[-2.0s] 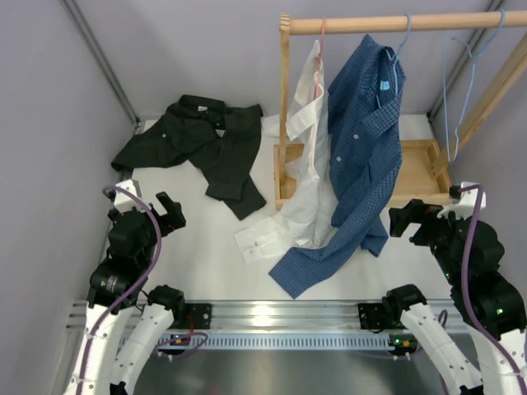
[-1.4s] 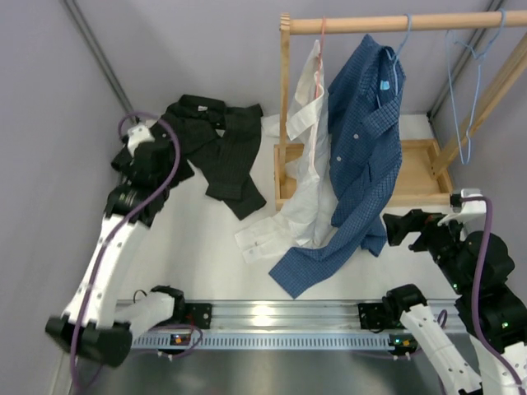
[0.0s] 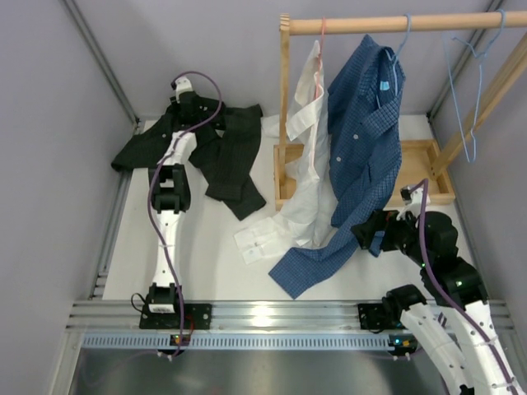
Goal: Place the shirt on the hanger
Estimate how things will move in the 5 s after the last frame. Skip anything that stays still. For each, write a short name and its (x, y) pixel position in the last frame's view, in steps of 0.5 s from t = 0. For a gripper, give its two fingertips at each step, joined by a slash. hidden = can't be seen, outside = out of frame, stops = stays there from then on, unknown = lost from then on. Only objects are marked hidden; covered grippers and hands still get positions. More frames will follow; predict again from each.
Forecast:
black pinstriped shirt: (202, 148) (207, 168) (215, 194) (222, 211) (212, 197) (219, 214) (246, 265) (256, 260) stops
robot's left gripper: (180, 108)/(190, 105) (187, 105)/(187, 105) (177, 138)/(178, 138) (206, 189)/(206, 189) (204, 187)/(205, 187) (156, 146)/(157, 147) (238, 226)/(238, 226) (238, 213)/(248, 227) (294, 210)/(315, 232) (267, 216)/(295, 229) (274, 215)/(274, 215)
robot's right gripper: (352, 227)/(379, 224) (354, 217)/(382, 214) (351, 210)/(369, 190) (264, 220)/(279, 196) (233, 221)/(238, 216) (241, 134)/(241, 134) (287, 235)/(287, 235) (330, 230)/(330, 230) (332, 220)/(332, 220) (335, 215)/(335, 215) (323, 206)/(323, 206)

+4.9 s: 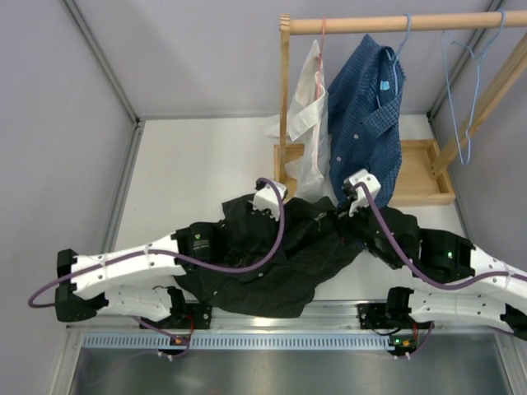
black pinstriped shirt: (260, 259) (255, 261) (249, 263) (246, 263) (245, 263) (249, 263) (251, 263) (251, 263) (251, 263) (243, 252) (244, 258)
robot's left gripper: (279, 221)/(279, 221) (260, 205)/(260, 205) (283, 252)/(283, 252) (294, 260)/(294, 260) (290, 254)/(290, 254) (259, 221)/(287, 232) (251, 222)/(278, 216) (250, 239)/(272, 229) (263, 228)/(263, 228) (226, 175)/(226, 175) (222, 213)/(222, 213)
robot's right gripper: (328, 212)/(328, 212) (287, 190)/(287, 190) (309, 232)/(326, 220) (287, 246)/(301, 222) (300, 248)/(312, 224) (312, 228)/(312, 228) (314, 228)/(314, 228) (309, 231)/(309, 231) (306, 232)/(306, 232) (297, 236)/(297, 236) (294, 242)/(294, 242)

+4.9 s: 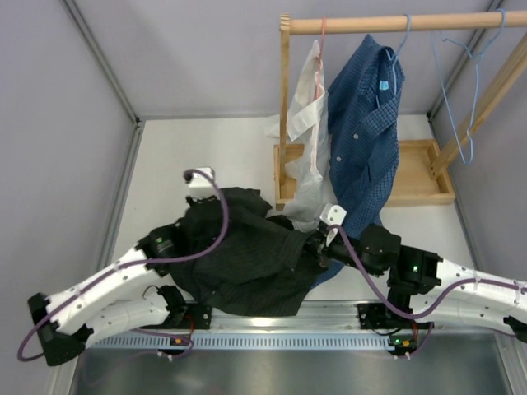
black pinstriped shirt: (244, 258) (244, 259) (245, 260) (245, 260) (245, 260) (237, 243) (239, 246) (242, 257) (239, 253) stops
robot's left gripper: (221, 200)/(221, 200) (217, 212)/(219, 211) (196, 207)/(223, 196) (224, 227)/(245, 210) (240, 228)/(240, 228) (184, 111)/(184, 111) (209, 219)/(209, 219) (186, 199)/(207, 190) (250, 209)/(265, 210) (257, 234)/(267, 236) (263, 229)/(274, 232)
robot's right gripper: (294, 237)/(294, 237) (293, 248)/(293, 248) (299, 256)/(299, 256) (303, 265)/(304, 265) (302, 265)/(302, 265) (294, 239)/(294, 239) (302, 250)/(302, 250) (296, 248)/(296, 248) (274, 223)/(274, 223) (273, 214)/(273, 214) (265, 215)/(265, 215)

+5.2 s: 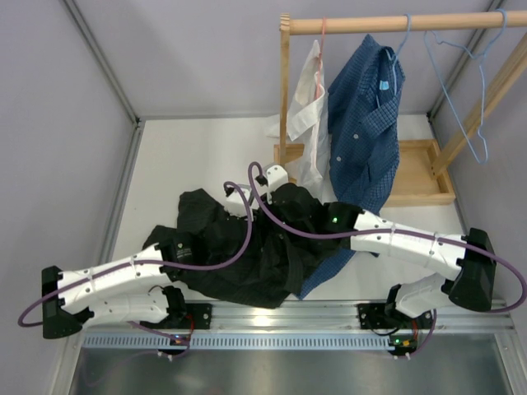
light blue wire hanger: (468, 83) (468, 83) (469, 83) (470, 83) (468, 83) (461, 85) (460, 85) (463, 83) (462, 79) (457, 88) (442, 141)
robot's left gripper: (263, 227)/(269, 228) (266, 229)/(266, 229) (256, 233)/(256, 233) (241, 236)/(241, 236) (238, 239)/(238, 239) (232, 243)/(232, 243) (228, 241)/(228, 241) (228, 242)/(228, 242) (227, 242)/(227, 242) (226, 241)/(226, 241) (225, 236)/(225, 236)
robot's right gripper: (264, 216)/(264, 216) (264, 215)/(264, 215) (286, 212)/(306, 197) (458, 105)/(513, 115) (438, 126)/(475, 127) (426, 131)/(451, 131) (453, 130)/(453, 130) (455, 128)/(455, 128) (456, 113)/(456, 113) (454, 137)/(454, 137) (440, 217)/(440, 217)

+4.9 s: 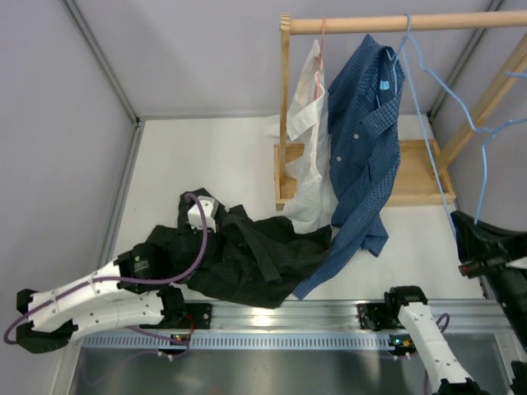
black pinstriped shirt: (240, 253) (244, 251) (241, 248) (240, 248) (239, 250) (235, 251) (228, 244) (227, 241) (226, 237) (226, 228) (232, 233)
light blue wire hanger: (457, 136) (332, 179) (307, 205) (303, 211) (291, 218) (269, 226) (244, 210) (239, 206) (243, 202) (253, 200) (273, 207)
robot's left gripper: (225, 237)/(225, 237) (227, 210)/(227, 210) (227, 198)/(227, 198) (234, 196)/(234, 196) (252, 208)/(252, 208) (244, 221)/(244, 221) (222, 197)/(222, 197) (235, 204)/(235, 204) (235, 204)/(236, 204) (200, 166)/(220, 184) (247, 166)/(259, 196)
robot's right gripper: (450, 208)/(450, 208) (363, 220)/(363, 220) (341, 235)/(341, 235) (335, 236)/(335, 236) (319, 236)/(319, 236) (301, 250)/(301, 250) (271, 231)/(271, 231) (256, 228)/(256, 228) (255, 228)/(255, 228) (262, 225)/(262, 225) (283, 228)/(283, 228)

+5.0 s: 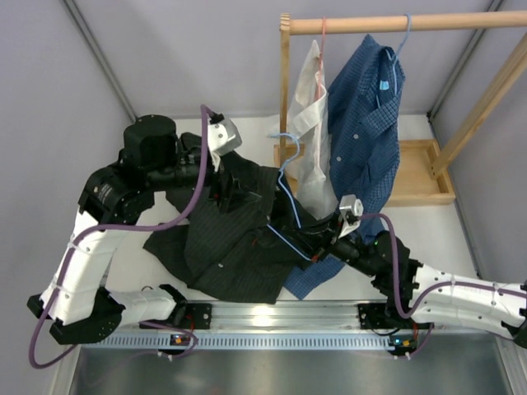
black pinstriped shirt: (232, 233) (232, 240) (232, 247) (232, 251) (231, 253) (219, 244) (210, 248) (206, 249) (200, 250) (206, 247) (212, 243)
light blue wire hanger: (273, 206) (273, 222) (271, 235) (263, 244) (246, 231) (216, 207) (208, 211) (200, 211) (186, 219) (189, 217) (193, 218)
robot's left gripper: (247, 166)/(259, 197) (260, 177)/(264, 209) (262, 201)/(262, 225) (258, 234)/(258, 234) (239, 225)/(239, 226) (206, 196)/(207, 196) (195, 204)/(195, 205) (189, 202)/(189, 203) (170, 210)/(170, 211) (168, 217)/(168, 218) (173, 215)/(173, 215)
robot's right gripper: (283, 228)/(283, 228) (286, 246)/(286, 246) (286, 261)/(286, 261) (284, 270)/(284, 270) (298, 269)/(301, 241) (273, 257)/(282, 239) (239, 230)/(250, 218) (235, 230)/(241, 222) (245, 208)/(245, 208) (262, 184)/(262, 184) (266, 172)/(266, 172)

